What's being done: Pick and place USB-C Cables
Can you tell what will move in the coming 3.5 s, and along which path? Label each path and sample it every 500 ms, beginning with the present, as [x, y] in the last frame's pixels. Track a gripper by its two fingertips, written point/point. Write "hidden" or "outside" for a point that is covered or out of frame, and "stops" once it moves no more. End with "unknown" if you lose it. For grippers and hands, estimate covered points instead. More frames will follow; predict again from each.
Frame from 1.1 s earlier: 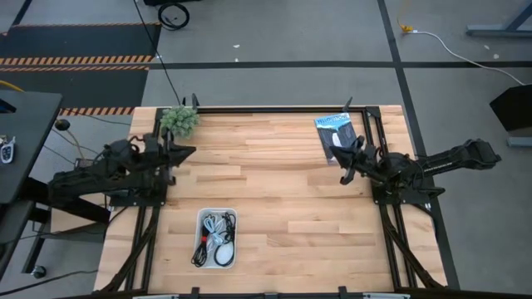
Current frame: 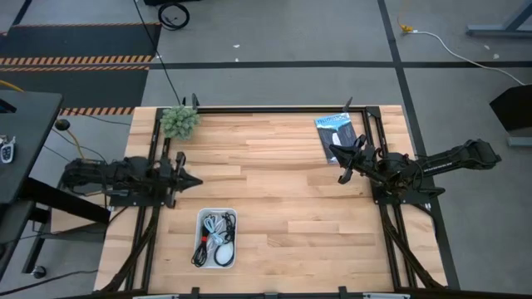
robot's left gripper: [202, 181]/[202, 182] [206, 191]/[206, 192] stops

